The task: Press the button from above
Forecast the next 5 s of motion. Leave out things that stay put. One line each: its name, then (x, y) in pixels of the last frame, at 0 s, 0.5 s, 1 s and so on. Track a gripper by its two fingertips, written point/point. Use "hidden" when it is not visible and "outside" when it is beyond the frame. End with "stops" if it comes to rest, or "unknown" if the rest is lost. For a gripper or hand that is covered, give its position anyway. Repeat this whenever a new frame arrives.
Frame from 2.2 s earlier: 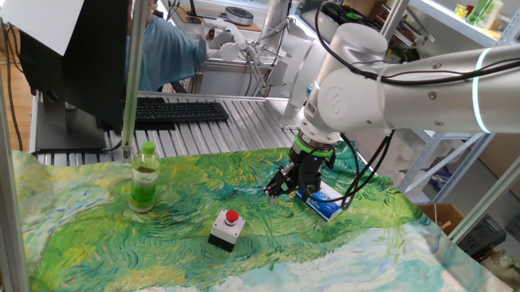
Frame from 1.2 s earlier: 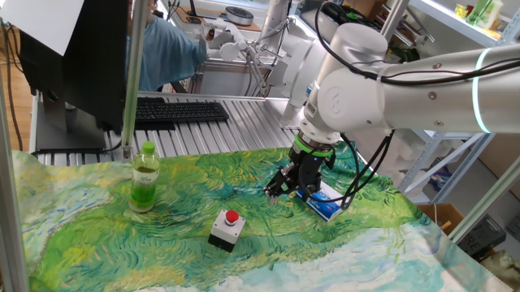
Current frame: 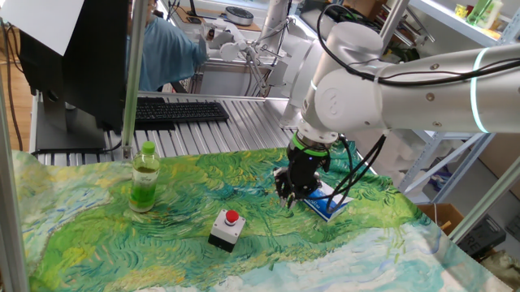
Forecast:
gripper: (279, 205)/(290, 207) (285, 206)/(285, 206) (279, 207)/(279, 207) (263, 200)/(263, 200) (257, 196)/(257, 196) (247, 201)/(247, 201) (244, 203)/(244, 203) (239, 209)/(239, 209) stops

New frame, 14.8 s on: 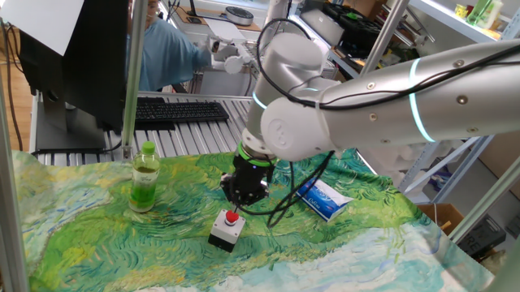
gripper: (234, 211)/(234, 211) (234, 211)/(234, 211) (233, 211)/(233, 211) (234, 211)/(234, 211) (227, 214)/(227, 214) (221, 198)/(221, 198) (233, 202)/(233, 202) (235, 211)/(235, 211) (233, 214)/(233, 214) stops

